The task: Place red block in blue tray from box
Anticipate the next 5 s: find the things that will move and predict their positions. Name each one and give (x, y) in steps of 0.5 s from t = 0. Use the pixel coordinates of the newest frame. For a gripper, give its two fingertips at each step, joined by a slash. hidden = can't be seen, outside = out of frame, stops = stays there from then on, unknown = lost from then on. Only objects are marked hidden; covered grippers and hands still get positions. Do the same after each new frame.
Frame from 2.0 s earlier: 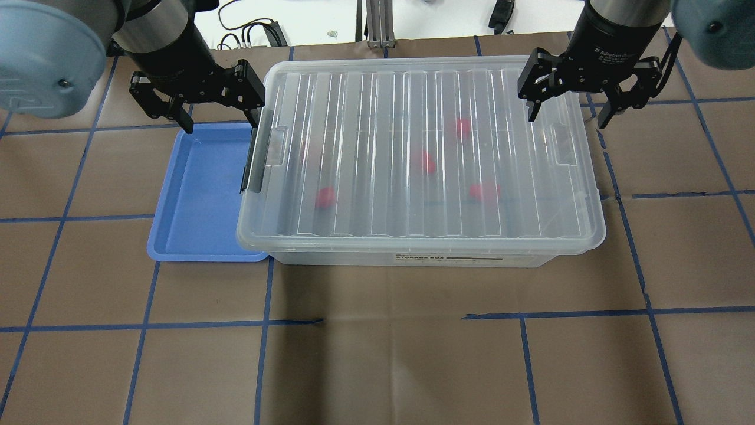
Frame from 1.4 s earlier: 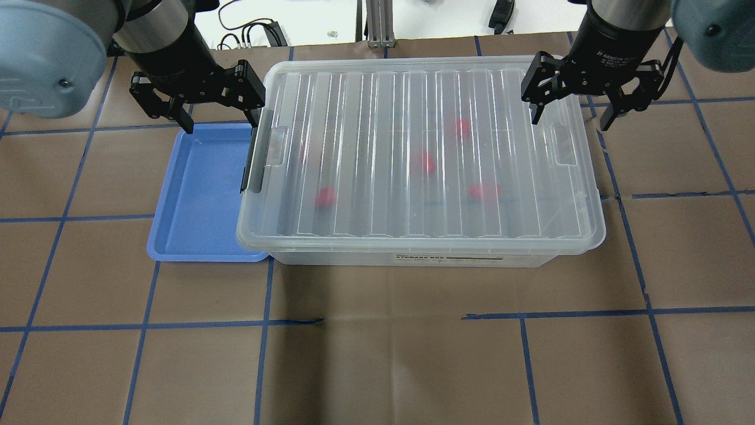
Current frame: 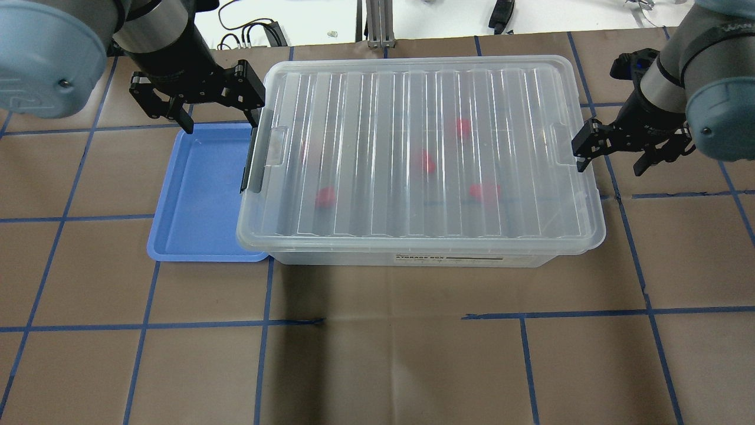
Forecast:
clear plastic box lid: (420, 151) (441, 151) (461, 150) (487, 150) (517, 151) (546, 151) (560, 151) stops
robot's left gripper: (195, 129)/(253, 122) (195, 129)/(253, 122) (197, 128)/(255, 125) (206, 120)/(253, 139) (234, 119)/(252, 156) (272, 117)/(276, 157) (305, 138)/(308, 176) (316, 162)/(318, 197) (324, 176)/(326, 209) (327, 188)/(330, 214) (327, 189)/(329, 202)
robot's right gripper: (580, 167)/(633, 170) (582, 174)/(634, 175) (613, 172)/(665, 169) (667, 175)/(721, 168) (690, 180)/(744, 173) (725, 183)/outside (740, 181)/outside outside (681, 91)/(753, 90) (552, 92)/(621, 101) (534, 104)/(601, 109)

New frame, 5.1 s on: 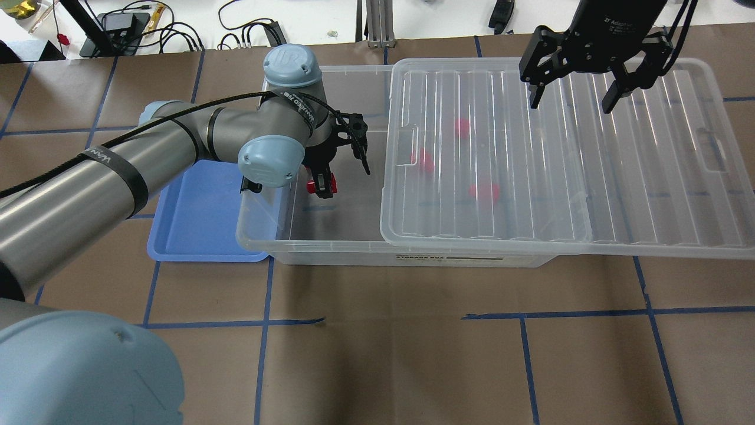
clear plastic box lid: (560, 151) (560, 151) (560, 151) (560, 151) (560, 151) (560, 151) (560, 151) (547, 150) (527, 149) (506, 149) (484, 150)
red block: (321, 184) (281, 177) (240, 170) (200, 162) (209, 182) (216, 192) stops
robot's left gripper: (326, 182)/(327, 196) (298, 149)/(301, 165) (226, 134)/(227, 150) (204, 158)/(200, 172) (219, 182)/(214, 196) (226, 183)/(221, 204) (201, 152)/(194, 189) (181, 137)/(177, 178) (169, 134)/(195, 169) (173, 143)/(228, 148) (183, 141)/(244, 131)
robot's right gripper: (534, 105)/(601, 110) (536, 106)/(603, 111) (554, 101)/(621, 105) (679, 99)/(746, 101) outside outside (754, 187)/outside (732, 182)/outside (711, 176)/outside (690, 172)/(743, 174) (666, 176)/(718, 179)

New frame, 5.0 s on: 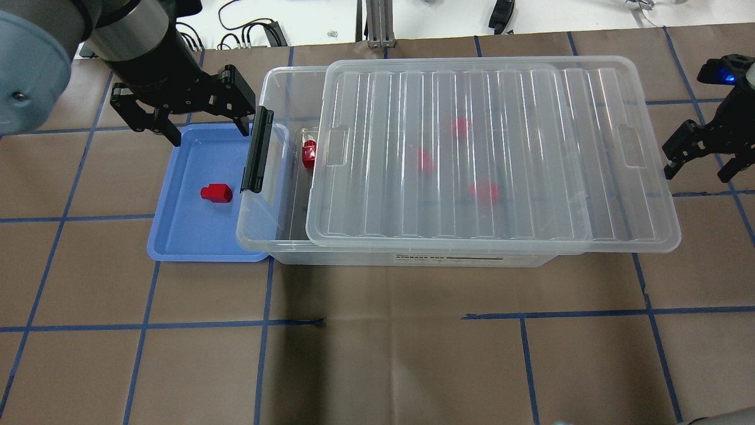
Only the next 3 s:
clear plastic box lid: (486, 150) (463, 150) (450, 150) (442, 150) stops
robot's right gripper: (668, 176)/(720, 179) (642, 177)/(693, 179) (620, 172)/(669, 173) (622, 154)/(673, 153) (602, 103)/(663, 101) (544, 100)/(609, 98) (535, 126)/(600, 128)

